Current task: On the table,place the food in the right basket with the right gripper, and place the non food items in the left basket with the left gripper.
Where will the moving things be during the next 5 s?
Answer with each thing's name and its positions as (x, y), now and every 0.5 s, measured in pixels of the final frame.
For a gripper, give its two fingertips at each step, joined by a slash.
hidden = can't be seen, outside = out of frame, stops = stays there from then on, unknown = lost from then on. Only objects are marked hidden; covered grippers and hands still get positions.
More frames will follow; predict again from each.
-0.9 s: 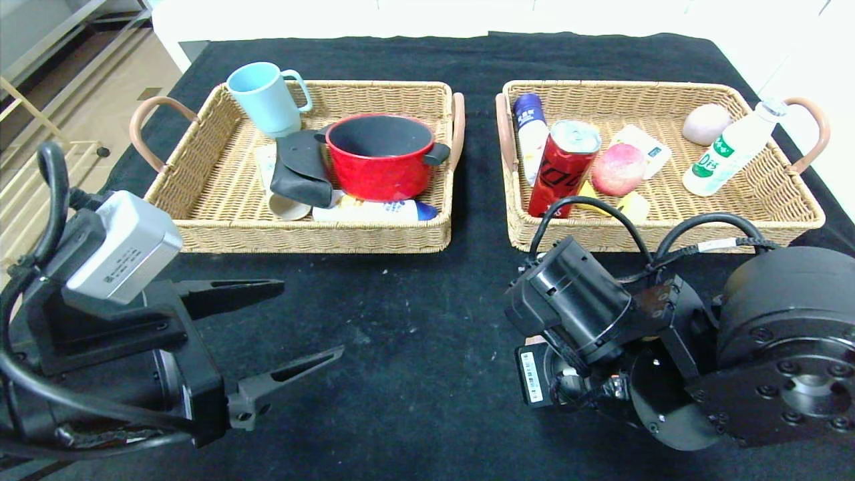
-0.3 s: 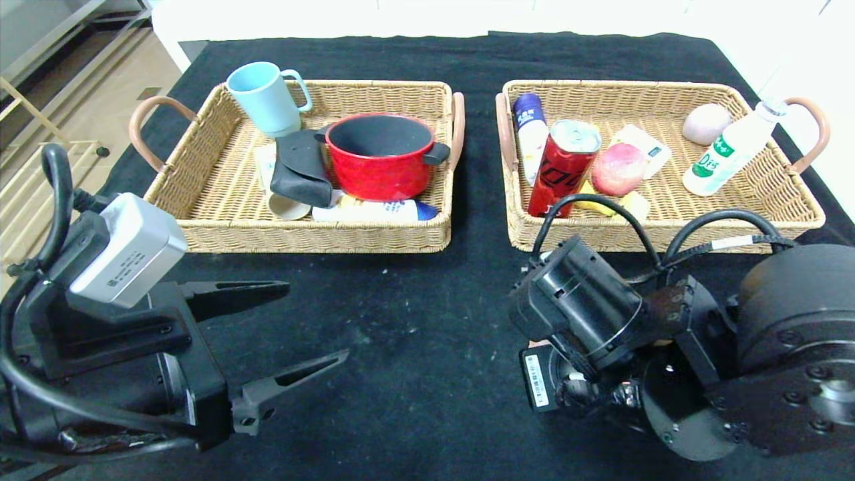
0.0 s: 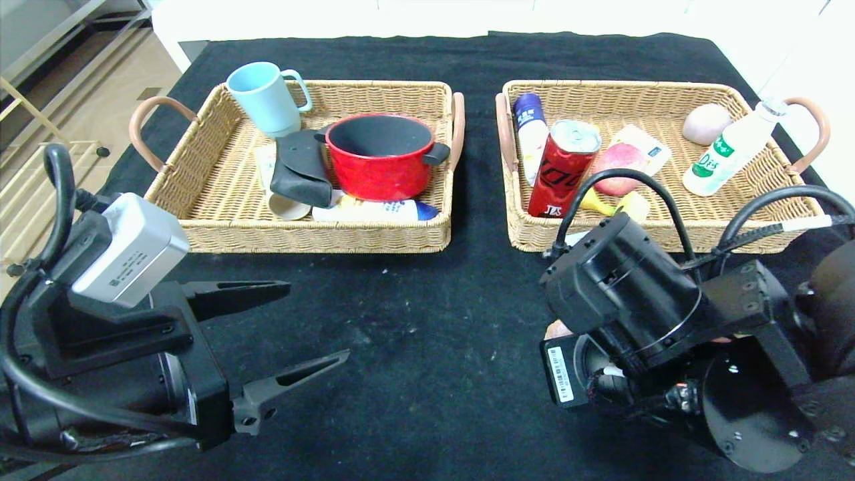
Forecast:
bread bun: (577, 346) (633, 319) (699, 279) (707, 221) (706, 188) (698, 159) (693, 154) (685, 166) (680, 191) (715, 198) (717, 199)
robot's left gripper: (286, 290)/(340, 358) (285, 290)/(339, 358) (280, 287)/(335, 358) (271, 280)/(327, 352) (266, 277)/(322, 350) (263, 275)/(319, 349) (262, 275)/(318, 349) (258, 272)/(315, 345) (258, 274)/(315, 347) (260, 275)/(316, 348) (257, 268)/(315, 336)
robot's right gripper: (553, 352)/(594, 343) (610, 320)/(653, 310) (671, 278)/(717, 269) (684, 220)/(728, 214) (680, 185)/(722, 181) (676, 153)/(716, 150) (673, 148)/(712, 147) (661, 153)/(720, 150) (654, 151)/(726, 148) (652, 152)/(730, 148) (645, 198)/(727, 189)

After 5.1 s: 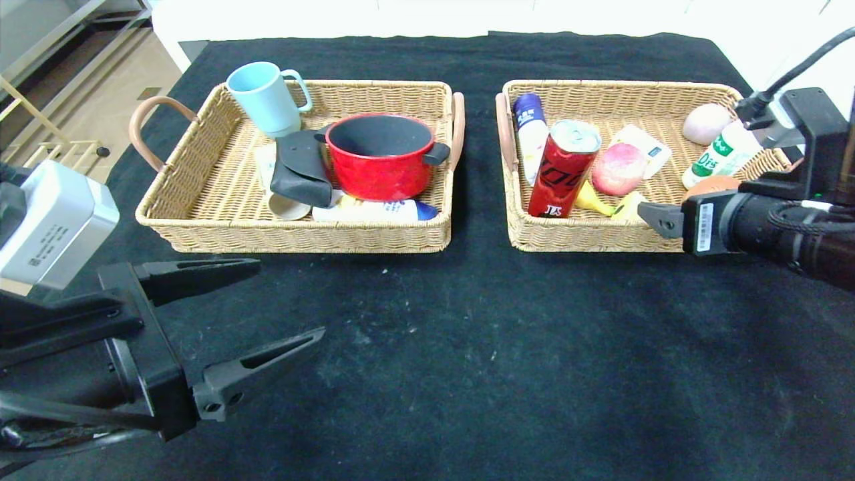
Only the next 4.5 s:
robot's left gripper: (256, 268)/(314, 336) (195, 288)/(265, 346) outside outside outside outside outside outside outside outside
robot's right gripper: (647, 207)/(729, 197) (759, 318)/(838, 279) outside outside outside outside outside outside stops

